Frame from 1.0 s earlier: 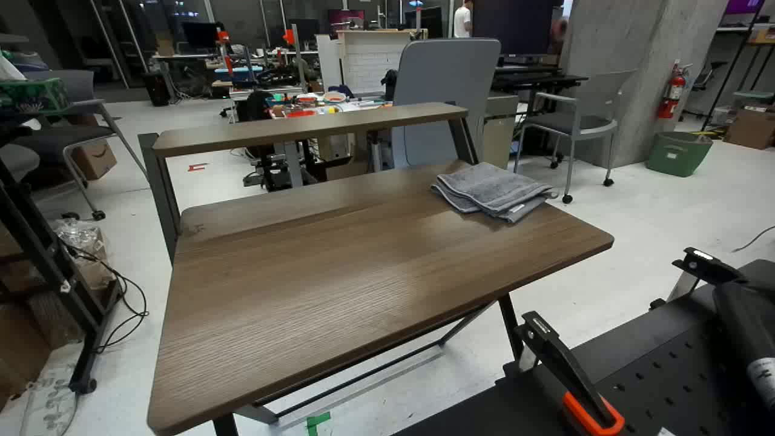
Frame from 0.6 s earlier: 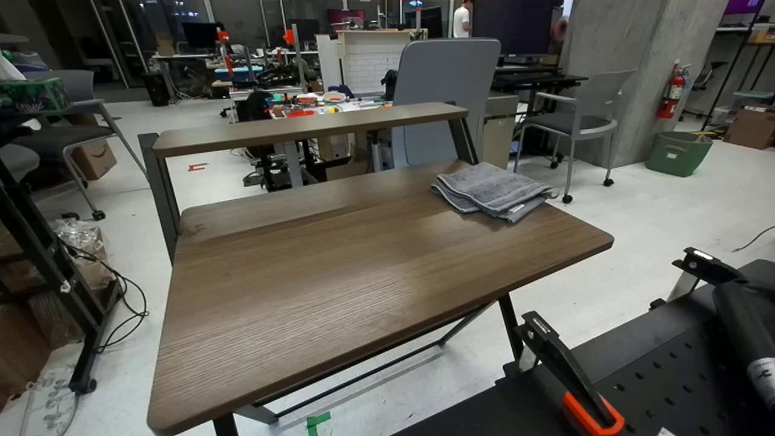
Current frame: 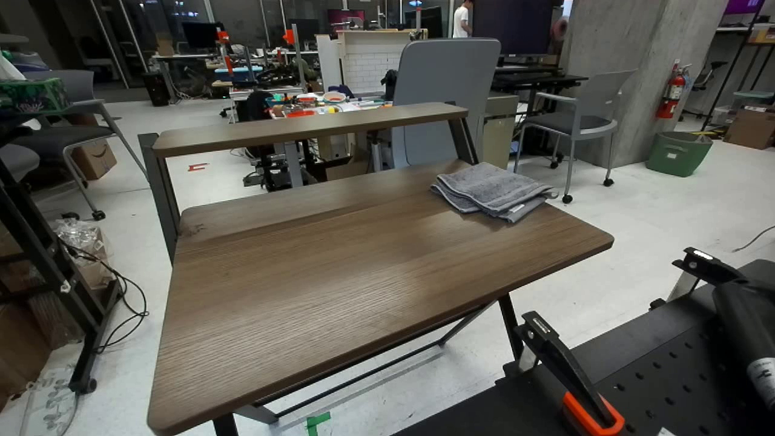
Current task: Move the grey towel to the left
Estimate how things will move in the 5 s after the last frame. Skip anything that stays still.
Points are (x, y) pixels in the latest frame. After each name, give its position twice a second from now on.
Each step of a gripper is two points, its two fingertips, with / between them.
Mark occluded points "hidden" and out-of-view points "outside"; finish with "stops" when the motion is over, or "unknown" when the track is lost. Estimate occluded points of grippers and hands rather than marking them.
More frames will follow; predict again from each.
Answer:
gripper: outside outside outside outside outside (581, 54)/(504, 45) (561, 120)/(500, 115) (567, 147)/(513, 143) (541, 160)/(494, 155) (510, 181)/(468, 176) (481, 191)/(440, 187)

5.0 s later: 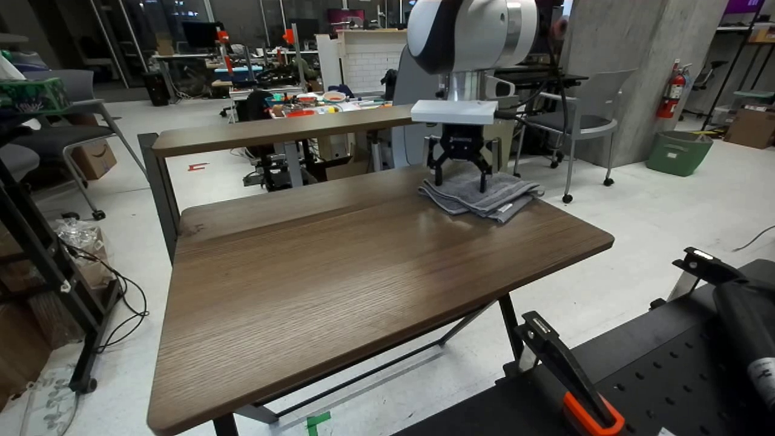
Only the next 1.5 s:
grey folded towel: (480, 194) (438, 200) (385, 208) (379, 209)
gripper: (481, 191)/(440, 187) (442, 196)/(399, 195) (387, 204)/(339, 205) (376, 197)/(327, 199)

